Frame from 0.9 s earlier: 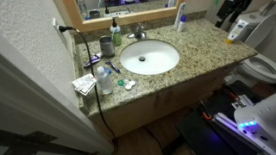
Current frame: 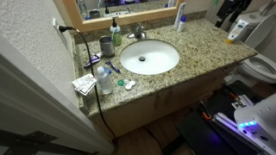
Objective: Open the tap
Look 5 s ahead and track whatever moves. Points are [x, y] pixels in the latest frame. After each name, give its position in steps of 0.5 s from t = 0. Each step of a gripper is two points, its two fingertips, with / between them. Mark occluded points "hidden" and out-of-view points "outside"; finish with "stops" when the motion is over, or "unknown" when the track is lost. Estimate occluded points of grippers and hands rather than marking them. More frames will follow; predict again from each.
gripper: [230, 21]/[218, 26] outside outside [179, 13]/[168, 18] [173, 10]/[161, 15] [159, 19]/[148, 22] [157, 21]/[146, 23] [154, 25]/[143, 27] [151, 25]/[140, 27] [148, 26]/[139, 28] [144, 27]/[140, 28]

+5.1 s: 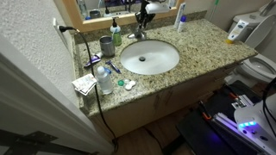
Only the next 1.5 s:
gripper: [144, 27]/[140, 28] [142, 20]/[139, 19] [145, 10]/[139, 9] outside

